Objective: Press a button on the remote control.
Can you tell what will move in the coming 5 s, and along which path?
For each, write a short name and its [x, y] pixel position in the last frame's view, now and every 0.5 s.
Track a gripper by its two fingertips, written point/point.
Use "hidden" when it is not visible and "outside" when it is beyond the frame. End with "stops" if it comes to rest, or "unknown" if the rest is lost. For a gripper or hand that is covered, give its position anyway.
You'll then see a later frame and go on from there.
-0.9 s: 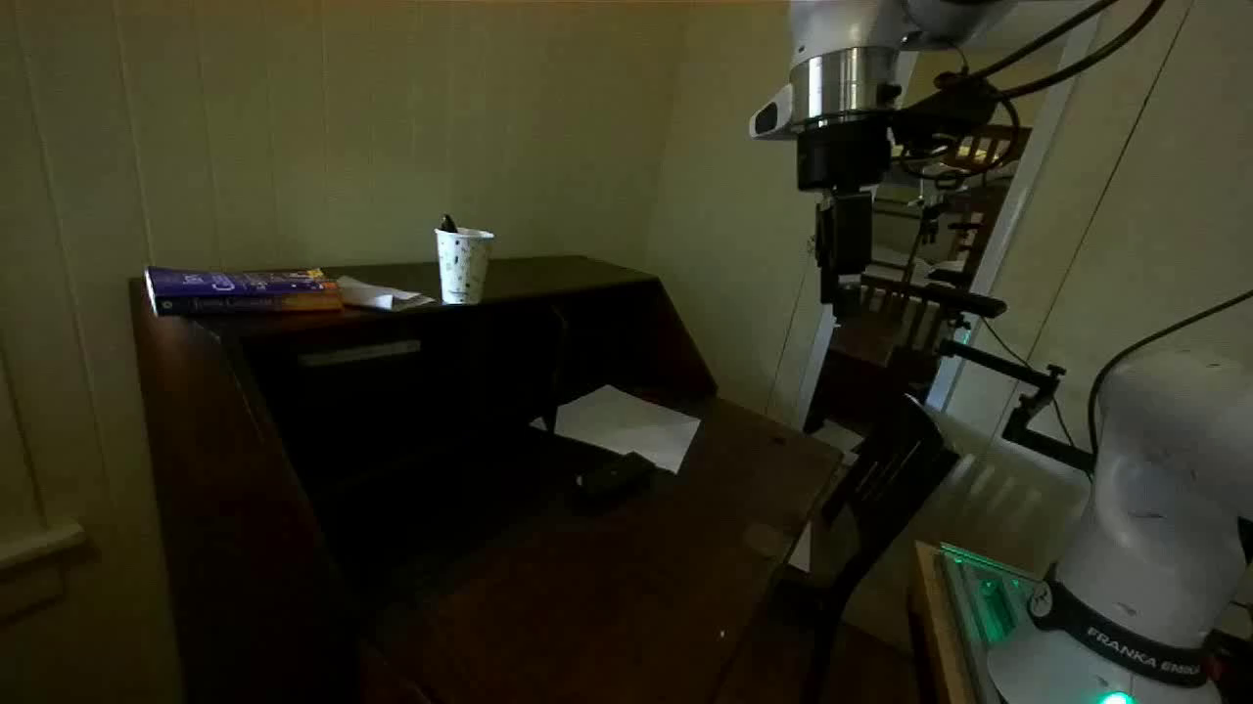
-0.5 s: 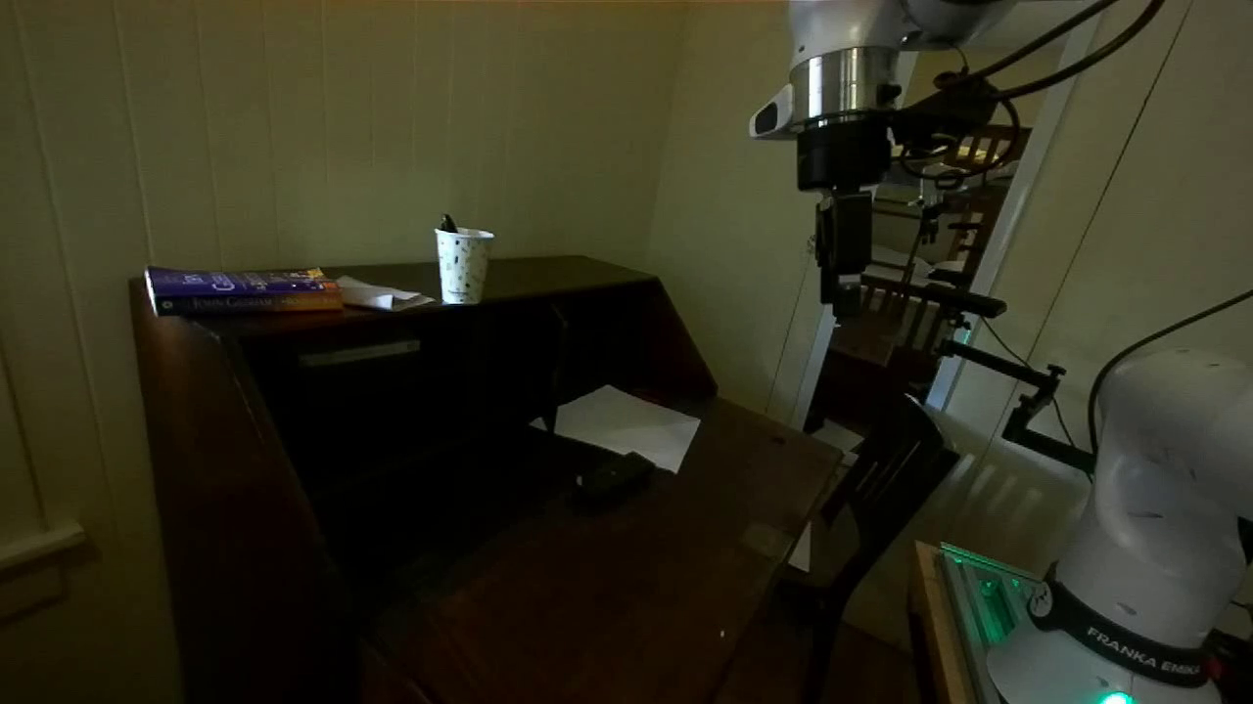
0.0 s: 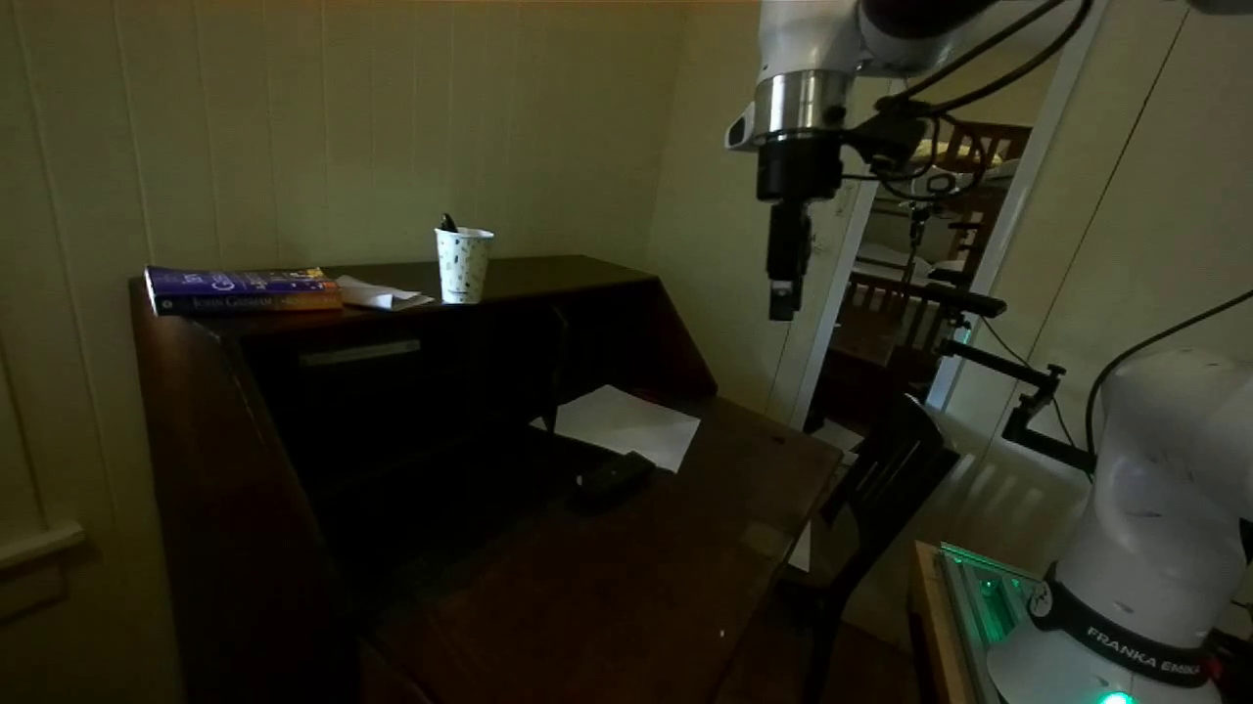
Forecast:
gripper: [790, 309]/[780, 319] [673, 361]/[645, 365] [645, 411]/[638, 412] [638, 413]/[638, 413] [644, 427]/[643, 427] [636, 437]/[636, 437] [637, 446]/[637, 446] [635, 453]/[634, 453] [632, 461]/[631, 461] stops

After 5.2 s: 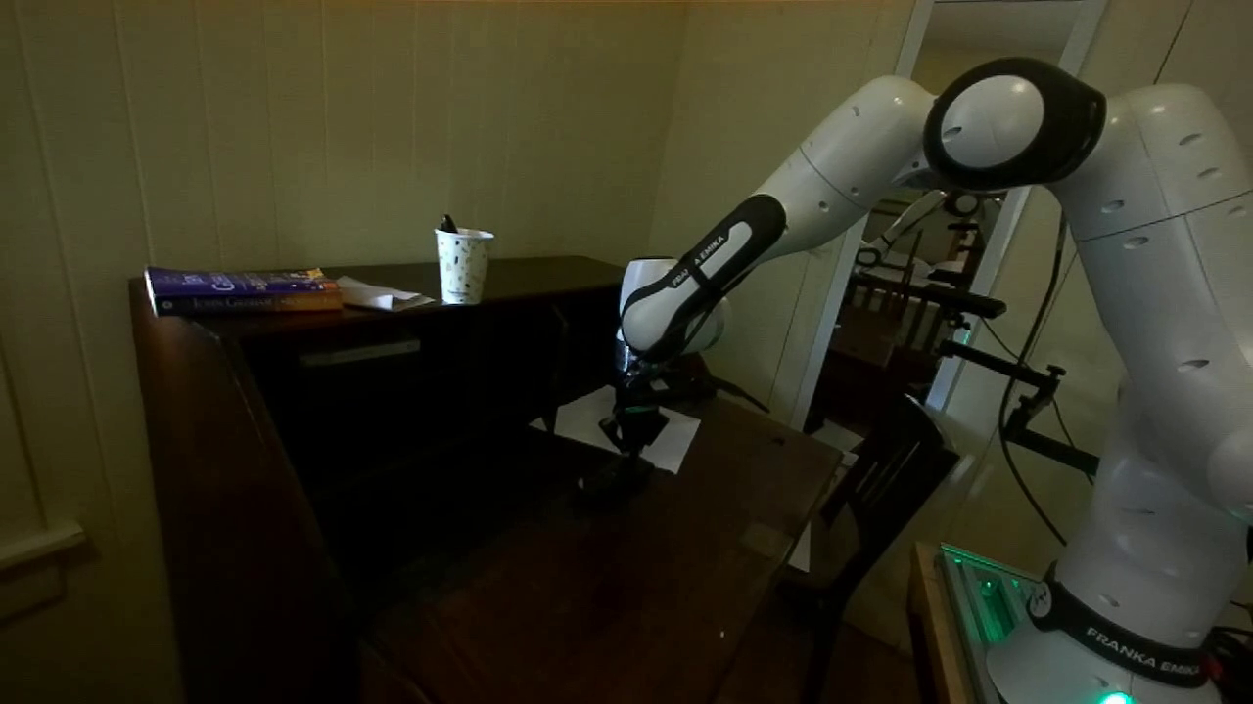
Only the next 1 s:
gripper: [631, 467]/[631, 467] [630, 447]/[629, 447] [676, 408]/[660, 409]

